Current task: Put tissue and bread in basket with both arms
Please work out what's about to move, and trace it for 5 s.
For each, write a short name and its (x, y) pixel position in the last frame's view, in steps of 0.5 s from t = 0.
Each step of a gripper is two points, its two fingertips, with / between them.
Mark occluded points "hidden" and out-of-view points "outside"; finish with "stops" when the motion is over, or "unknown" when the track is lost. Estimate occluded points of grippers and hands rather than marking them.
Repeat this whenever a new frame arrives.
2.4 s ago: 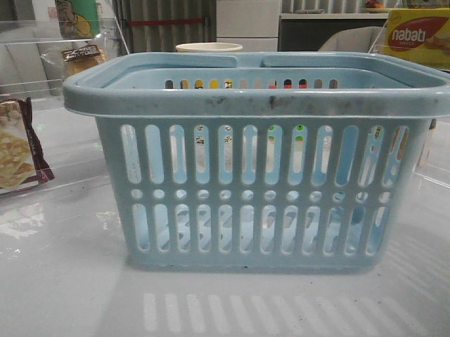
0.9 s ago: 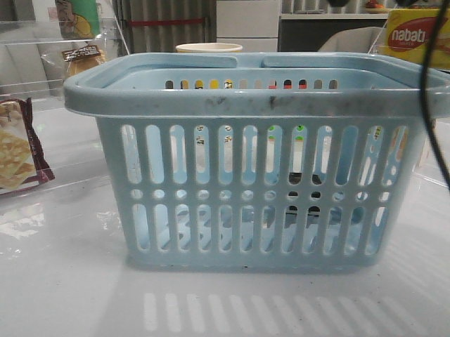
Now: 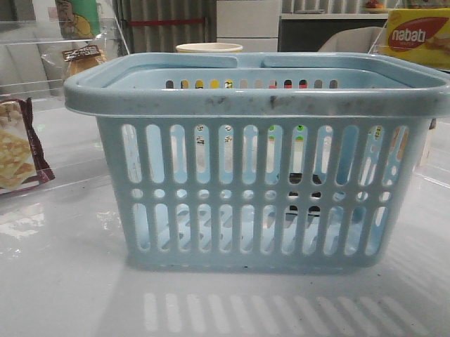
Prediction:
bread in clear wrapper: (81, 67) (82, 67) (101, 70) (147, 75) (193, 81) (219, 120) (217, 192) stops
left gripper: outside (70, 38)/(21, 39) (101, 65)/(49, 68) outside outside outside outside outside outside outside outside

